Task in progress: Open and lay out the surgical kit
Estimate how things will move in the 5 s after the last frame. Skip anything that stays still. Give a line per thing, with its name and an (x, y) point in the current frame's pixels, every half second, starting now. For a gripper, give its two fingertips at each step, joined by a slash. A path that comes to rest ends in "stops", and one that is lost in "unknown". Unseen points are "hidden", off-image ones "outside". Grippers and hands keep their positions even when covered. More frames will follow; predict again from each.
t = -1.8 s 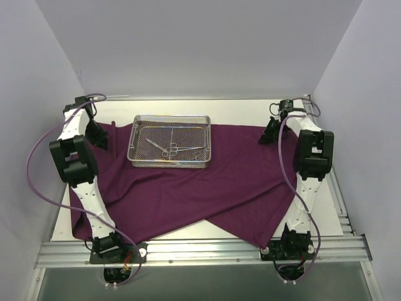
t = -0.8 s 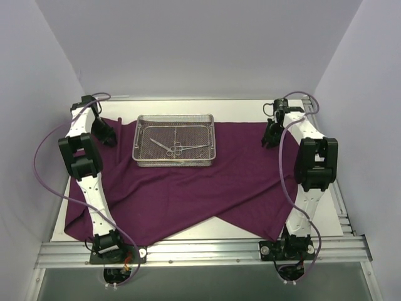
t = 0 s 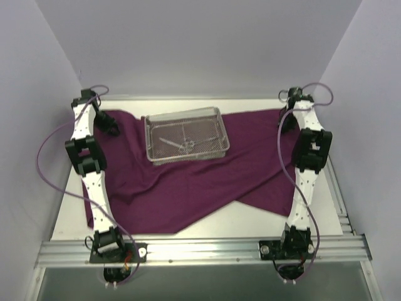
purple cloth wrap: (189, 166) (190, 162) (191, 161) (196, 161) stops
wire mesh instrument tray: (186, 135) (195, 131) (199, 129) (199, 129) (199, 129) (199, 129) stops
steel scissors: (175, 145) (184, 140) (188, 138) (188, 138) (188, 138) (188, 137) (189, 137) (189, 137) (189, 135) stops
long steel forceps: (200, 141) (209, 137) (213, 135) (213, 135) (213, 135) (213, 135) (214, 135) stops
robot's left gripper: (118, 135)/(120, 133) (117, 123)/(118, 121) (113, 117)/(116, 113) (128, 126)/(129, 124) (128, 129)/(128, 129) (115, 131)/(117, 128) (135, 125)/(138, 122) (153, 130)/(153, 130) (161, 129)/(161, 129) (153, 121)/(153, 121) (132, 121)/(135, 116)
robot's right gripper: (281, 133)/(281, 133) (287, 132)/(287, 132) (273, 126)/(279, 129) (263, 121)/(263, 121) (257, 127)/(257, 127) (269, 123)/(269, 124) (257, 126)/(260, 127) (245, 132)/(245, 132) (243, 130)/(243, 130) (246, 122)/(246, 122) (250, 118)/(252, 120)

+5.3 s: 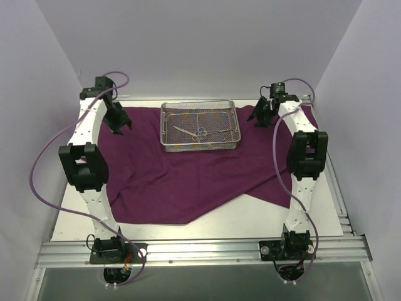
purple cloth wrap: (197, 159) (197, 159) (197, 159) (197, 159) (197, 159) (194, 160) (190, 163) stops
robot's left gripper: (123, 135)/(131, 129) (133, 161)/(142, 159) (131, 167)/(139, 165) (131, 175)/(138, 174) (132, 176)/(132, 176) (90, 179)/(90, 179) (58, 215)/(64, 208) (92, 174)/(101, 167) (135, 158)/(142, 155) (142, 156)/(149, 153) (142, 158)/(149, 155)
robot's right gripper: (248, 122)/(253, 126) (246, 137)/(252, 140) (245, 138)/(252, 141) (245, 137)/(251, 140) (244, 137)/(250, 140) (236, 142)/(242, 145) (232, 142)/(238, 145) (246, 144)/(252, 147) (297, 164)/(309, 174) (300, 182)/(311, 190) (302, 193)/(308, 196)

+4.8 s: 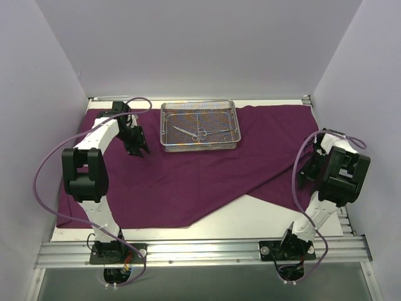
purple cloth wrap: (188, 164) (188, 164) (188, 165) (188, 165) (191, 165) (198, 168) (199, 169) stops
robot's left gripper: (143, 156)/(150, 153) (140, 159)/(147, 155) (138, 159)/(145, 155) (138, 160)/(145, 156) (137, 161)/(144, 157) (136, 162)/(143, 158) (132, 162)/(139, 158) (131, 162)/(138, 157) (119, 160)/(128, 155) (96, 174)/(98, 173) (82, 187)/(82, 187)
robot's right gripper: (300, 190)/(309, 195) (307, 196)/(309, 197) (308, 189)/(315, 194) (304, 190)/(310, 193) (326, 191)/(326, 191) (349, 184)/(349, 184) (336, 188)/(343, 190) (322, 175)/(322, 175) (277, 138)/(279, 139) (262, 121)/(264, 122) (260, 117)/(261, 118)

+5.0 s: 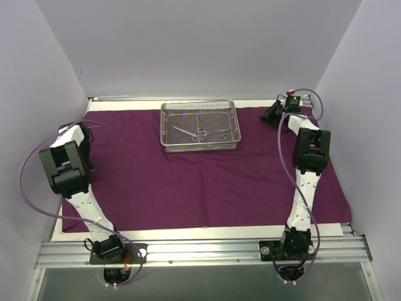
robot's left gripper: (81, 188)/(81, 188) (70, 199)/(70, 199) (74, 195)/(74, 195) (76, 192)/(76, 192) (64, 201)/(64, 201) (56, 203)/(56, 203) (62, 198)/(62, 198) (63, 204)/(63, 204) (55, 207)/(55, 207) (65, 178)/(65, 178) (119, 151)/(119, 151)

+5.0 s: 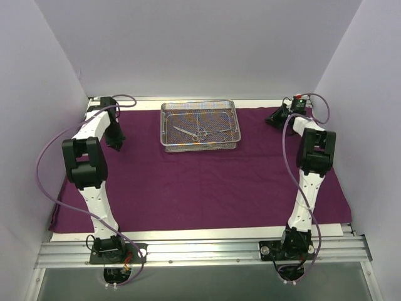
robot's left gripper: (119, 151)/(119, 151) (130, 134)/(130, 134) (144, 129)/(144, 129) (132, 141)/(132, 141) (122, 134)/(124, 131) (118, 132)/(122, 129) (123, 138)/(127, 135) (132, 137)/(135, 133) (127, 143)/(131, 138) (116, 141)/(121, 135) (111, 128)/(119, 121)
robot's right gripper: (267, 121)/(267, 121) (280, 120)/(280, 120) (289, 118)/(289, 118) (291, 118)/(291, 118) (291, 118)/(292, 118) (285, 127)/(286, 129) (290, 132)/(290, 132) (302, 133)/(302, 133) (301, 132)/(301, 132) (298, 131)/(298, 131) (278, 124)/(282, 126)

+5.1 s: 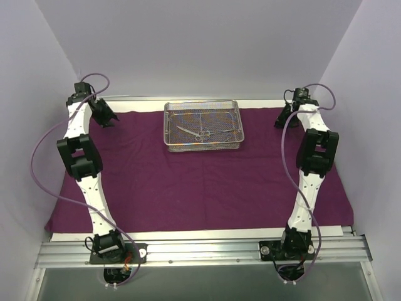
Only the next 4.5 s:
wire mesh instrument tray: (203, 126) (203, 126) (203, 126) (203, 126) (203, 126) (203, 126) (203, 126) (203, 124) (194, 130) (180, 144)
steel scissors: (192, 133) (192, 133) (192, 133) (192, 133) (192, 133) (192, 133) (192, 133) (192, 131) (187, 140) (178, 158)
long steel forceps: (217, 132) (217, 132) (217, 132) (217, 132) (217, 132) (217, 132) (217, 132) (216, 130) (210, 133) (198, 143)
robot's left gripper: (114, 125)/(119, 120) (119, 128)/(122, 124) (115, 129)/(122, 120) (137, 114)/(145, 104) (146, 118)/(156, 109) (160, 128)/(170, 120) (163, 129)/(171, 123) (166, 126)/(170, 123) (158, 131)/(163, 129) (144, 169)/(149, 166)
robot's right gripper: (275, 127)/(275, 127) (275, 130)/(275, 130) (275, 122)/(280, 126) (253, 107)/(262, 113) (243, 105)/(253, 111) (233, 111)/(242, 116) (233, 119)/(239, 122) (232, 120)/(236, 122) (224, 117)/(227, 118) (199, 123)/(203, 123)

